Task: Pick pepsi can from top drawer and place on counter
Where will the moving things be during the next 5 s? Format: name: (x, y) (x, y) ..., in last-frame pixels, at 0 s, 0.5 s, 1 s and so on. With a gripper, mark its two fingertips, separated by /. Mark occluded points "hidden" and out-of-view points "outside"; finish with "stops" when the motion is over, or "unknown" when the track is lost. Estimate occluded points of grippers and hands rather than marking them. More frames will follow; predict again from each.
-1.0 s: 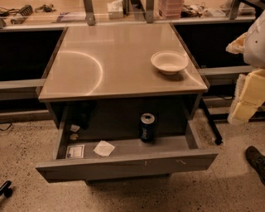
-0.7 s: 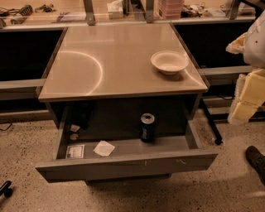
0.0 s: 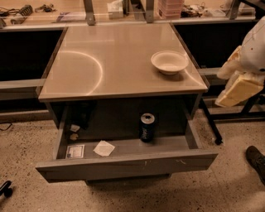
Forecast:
robot gripper with yellow fingers: (217, 103)/(218, 75) (194, 109)/(195, 104) (186, 114)/(187, 109) (182, 115)/(184, 110) (174, 120)/(176, 116) (167, 121)/(167, 117) (159, 127)/(163, 116) (152, 134)/(159, 112) (142, 137)/(150, 111) (140, 136)/(147, 114) (137, 135)/(145, 116)

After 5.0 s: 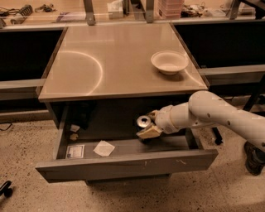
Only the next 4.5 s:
blue pepsi can: (144, 129) (137, 124) (125, 104) (118, 82) (118, 74) (118, 65) (122, 62) (125, 63) stops
robot gripper with yellow fingers: (137, 135)/(145, 116) (130, 131)/(135, 112) (118, 110)/(123, 89) (110, 89)/(115, 66) (110, 79)/(115, 58) (110, 69)/(115, 50) (114, 65)/(120, 46) (117, 65)/(124, 48) stops

